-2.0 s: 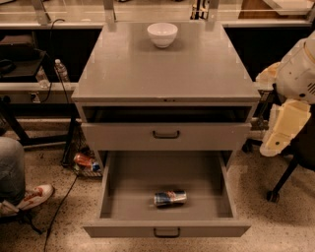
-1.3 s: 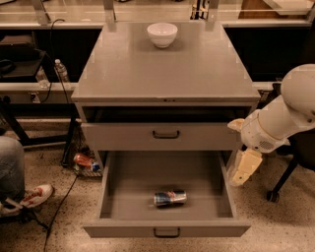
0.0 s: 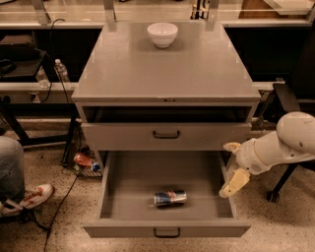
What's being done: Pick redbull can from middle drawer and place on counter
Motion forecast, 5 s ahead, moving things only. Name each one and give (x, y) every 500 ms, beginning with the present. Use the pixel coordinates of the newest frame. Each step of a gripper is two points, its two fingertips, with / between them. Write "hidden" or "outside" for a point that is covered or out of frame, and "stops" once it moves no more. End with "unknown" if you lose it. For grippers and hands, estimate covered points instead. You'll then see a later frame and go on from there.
Red Bull can: (170, 198) (170, 198) (170, 198) (170, 198) (170, 198) (170, 198) (170, 198) (170, 198) (170, 198) (175, 196) (180, 194)
robot gripper: (221, 195)/(224, 147) (211, 199)/(215, 154) (201, 204)/(207, 161) (194, 207)/(201, 166) (190, 208)/(194, 167) (185, 208)/(185, 168) (179, 211)/(176, 170) (171, 212)/(168, 174) (164, 211)/(161, 180) (168, 206)/(167, 181) (173, 202)/(172, 183)

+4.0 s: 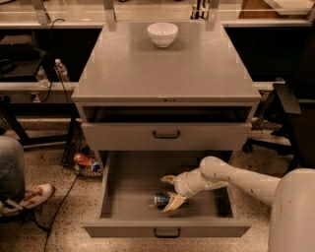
Red Bull can: (170, 198) (175, 196) (180, 194) (189, 189) (204, 183) (210, 180) (226, 171) (240, 161) (240, 155) (243, 129) (244, 111)
robot gripper: (164, 211)/(161, 180) (168, 206)/(167, 181) (173, 202)/(172, 183) (182, 196)/(183, 180) (197, 189)/(198, 173) (202, 187)/(204, 170) (216, 179)/(221, 160) (229, 169)/(235, 150) (229, 162)/(236, 143) (231, 137)/(238, 118) (233, 119)/(239, 99)

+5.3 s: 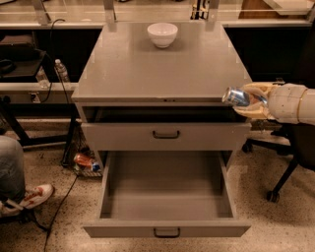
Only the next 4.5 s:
Red Bull can: (245, 100) (243, 90) (239, 79) (230, 71) (222, 69) (215, 68) (210, 67) (205, 66) (204, 66) (205, 63)
robot gripper: (234, 108)/(240, 88) (232, 97)/(239, 78) (227, 84)/(235, 65) (218, 75)/(227, 57) (210, 72)/(218, 55) (203, 70)/(211, 54) (199, 69)/(206, 54) (196, 71)/(205, 51) (196, 78)/(214, 39) (208, 78)/(231, 37)

